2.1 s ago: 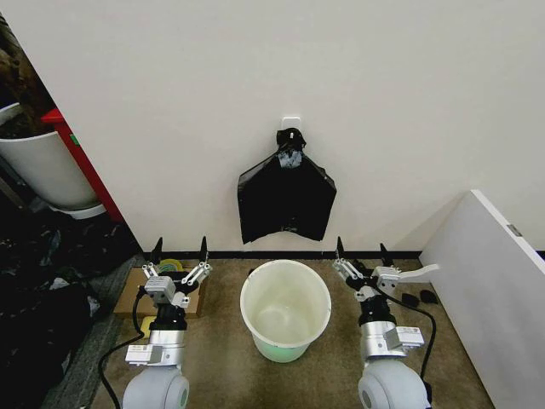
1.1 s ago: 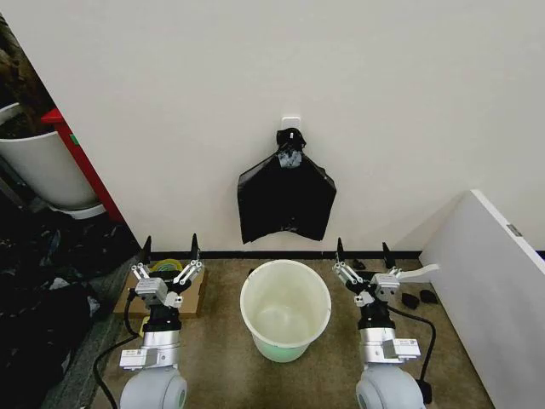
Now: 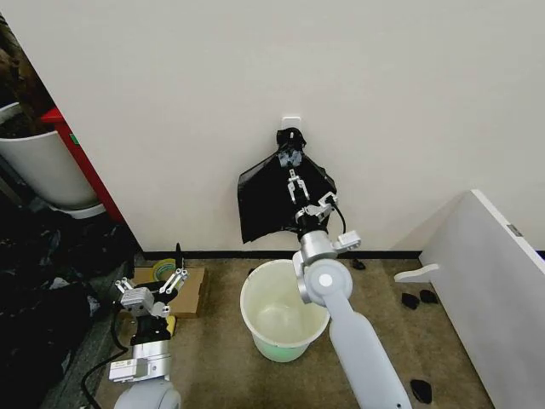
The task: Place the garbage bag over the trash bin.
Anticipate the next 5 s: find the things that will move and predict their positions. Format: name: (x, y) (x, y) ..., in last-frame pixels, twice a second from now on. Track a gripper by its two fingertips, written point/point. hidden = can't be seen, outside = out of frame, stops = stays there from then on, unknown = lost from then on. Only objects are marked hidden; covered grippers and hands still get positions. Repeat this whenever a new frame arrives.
black garbage bag: (286, 194) (286, 194) (286, 194) (287, 198) (285, 209) (282, 220) (284, 223) (285, 221) (287, 214) stops
robot's left gripper: (134, 253)/(176, 247) (129, 255)/(173, 247) (128, 255)/(171, 247) (124, 254)/(167, 245) (129, 252)/(171, 243) (125, 251)/(168, 242) (122, 251)/(166, 241) stops
robot's right gripper: (298, 185)/(291, 164) (295, 172)/(288, 154) (292, 162)/(289, 156) (283, 201)/(283, 201) (278, 272)/(278, 272) (274, 305)/(274, 305) (282, 288)/(273, 298) (309, 288)/(285, 311) (327, 246)/(291, 265) (319, 231)/(298, 248) (318, 228)/(311, 234)

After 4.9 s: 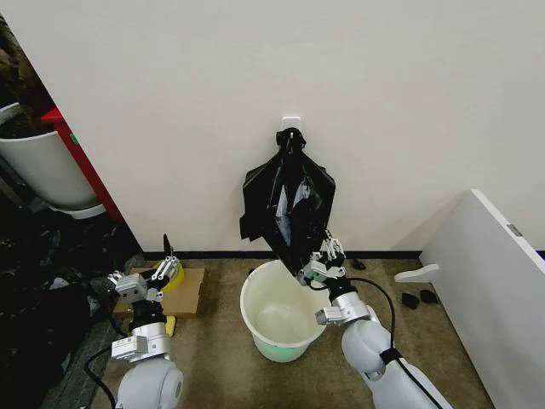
black garbage bag: (289, 213) (287, 213) (286, 214) (284, 212) (281, 210) (278, 208) (279, 227) (281, 242) (285, 243) (289, 245) (285, 265)
robot's left gripper: (123, 249)/(164, 238) (129, 244)/(169, 235) (205, 211)/(239, 224) (239, 212)/(266, 229) (254, 217)/(266, 224) (249, 202)/(249, 202) (235, 227)/(235, 227) (233, 231)/(234, 231) (235, 212)/(235, 212) (244, 235)/(244, 235) (244, 256)/(244, 256)
robot's right gripper: (319, 227)/(310, 235) (318, 233)/(318, 233) (295, 229)/(295, 229) (289, 233)/(289, 233) (290, 234)/(290, 234) (295, 235)/(295, 235) (312, 267)/(312, 267) (313, 267)/(313, 267) (326, 247)/(326, 247) (321, 258)/(321, 258) (310, 275)/(310, 275)

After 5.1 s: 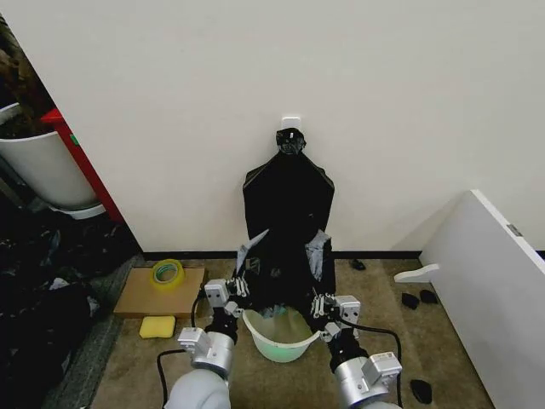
black garbage bag: (284, 269) (284, 287) (280, 303) (278, 309) (276, 315) (274, 322) (272, 330) (274, 329) (279, 324) (280, 320) (279, 318)
robot's left gripper: (244, 264)/(244, 264) (246, 278)/(246, 278) (228, 304)/(228, 304) (224, 316)/(224, 316) (224, 322)/(224, 322) (221, 323)/(227, 323) (181, 330)/(207, 330) (180, 327)/(217, 326) (193, 326)/(229, 328) (191, 316)/(227, 325) (231, 318)/(261, 335)
robot's right gripper: (313, 277)/(313, 277) (316, 304)/(316, 304) (319, 339)/(319, 339) (326, 348)/(326, 348) (327, 335)/(327, 335) (334, 340)/(326, 343) (358, 359)/(330, 371) (353, 347)/(316, 357) (361, 329)/(322, 339) (363, 314)/(322, 321) (351, 312)/(311, 319)

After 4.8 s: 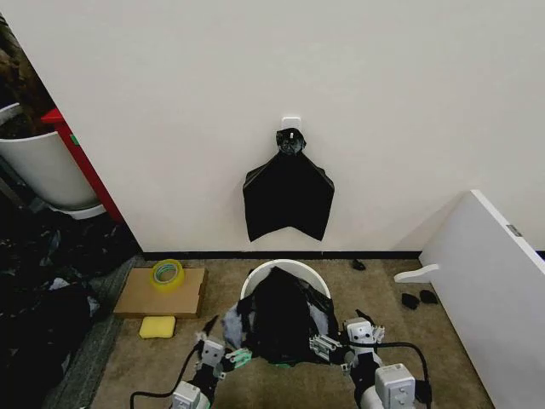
black garbage bag: (280, 318) (278, 317) (277, 317) (276, 317) (277, 318) (278, 319) (278, 318) (278, 318) (278, 317) (279, 318) (292, 301)
white and green trash bin: (285, 309) (285, 309) (285, 309) (285, 309) (285, 309) (285, 309) (285, 309) (285, 309) (285, 309) (289, 308) (309, 304)
robot's left gripper: (216, 320)/(249, 331) (233, 319)/(261, 341) (211, 285)/(239, 306) (217, 285)/(238, 316) (193, 257)/(214, 289) (178, 239)/(216, 254) (170, 258)/(208, 271) stops
robot's right gripper: (353, 311)/(313, 318) (346, 315)/(307, 322) (346, 318)/(307, 325) (341, 323)/(304, 330) (340, 321)/(302, 328) (340, 251)/(308, 260) (325, 231)/(306, 248) (315, 256)/(298, 275) (315, 271)/(303, 282) (322, 281)/(320, 282) (345, 306)/(344, 305)

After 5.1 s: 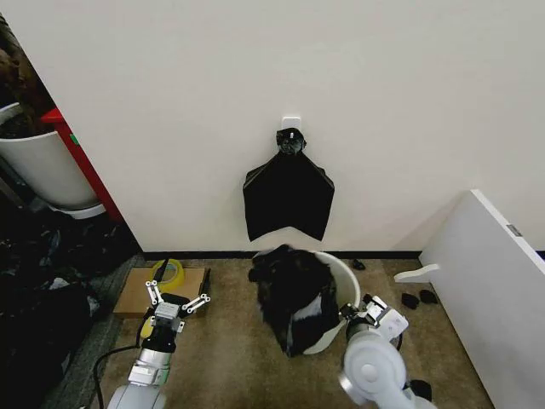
black garbage bag: (295, 297) (300, 298) (306, 301) (306, 301) (306, 301) (307, 301) (307, 301) (307, 301) (306, 299) (303, 297) (299, 274)
white and green trash bin: (313, 302) (318, 305) (322, 307) (318, 307) (318, 307) (318, 307) (318, 307) (319, 307) (318, 307) (308, 310) (295, 296)
robot's left gripper: (169, 261)/(207, 271) (167, 260)/(206, 270) (171, 261)/(209, 270) (169, 265)/(207, 274) (179, 260)/(217, 270) (199, 261)/(232, 263) (257, 284)/(287, 288) (276, 292)/(306, 300) (275, 300)/(294, 304) (268, 296)/(270, 296) (250, 283)/(252, 284)
robot's right gripper: (351, 306)/(351, 305) (357, 319)/(353, 314) (366, 280)/(341, 270) (364, 281)/(332, 282) (346, 290)/(334, 290) (347, 286)/(347, 286) (350, 284)/(349, 284) (345, 287)/(345, 287) (345, 290)/(345, 290) (343, 289)/(343, 289) (343, 264)/(343, 264)

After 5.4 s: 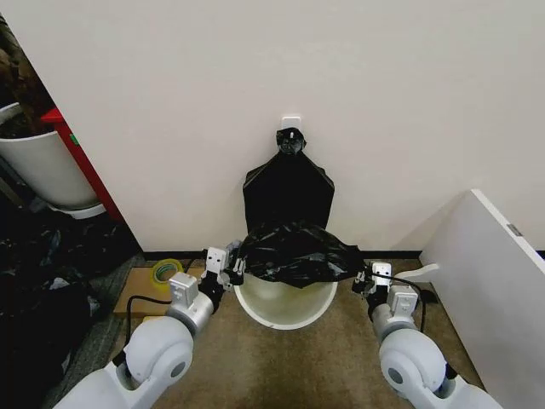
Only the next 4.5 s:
black garbage bag: (295, 255) (290, 245) (284, 235) (280, 232) (279, 239) stops
white and green trash bin: (285, 285) (281, 267) (278, 250) (275, 245) (276, 248) (276, 249) stops
robot's left gripper: (243, 248)/(245, 249) (245, 228)/(246, 228) (237, 214)/(239, 214) (234, 219)/(235, 219) (233, 221)/(234, 221) (231, 224)/(232, 224) (231, 225)/(233, 225) (236, 225)/(237, 224) stops
robot's right gripper: (359, 262)/(359, 262) (339, 268)/(339, 268) (324, 277)/(321, 278) (335, 260)/(315, 274) (337, 266)/(306, 291) (328, 281)/(300, 314) (313, 280)/(294, 288) (309, 285)/(294, 293) (314, 283)/(292, 294) (306, 287)/(298, 291)

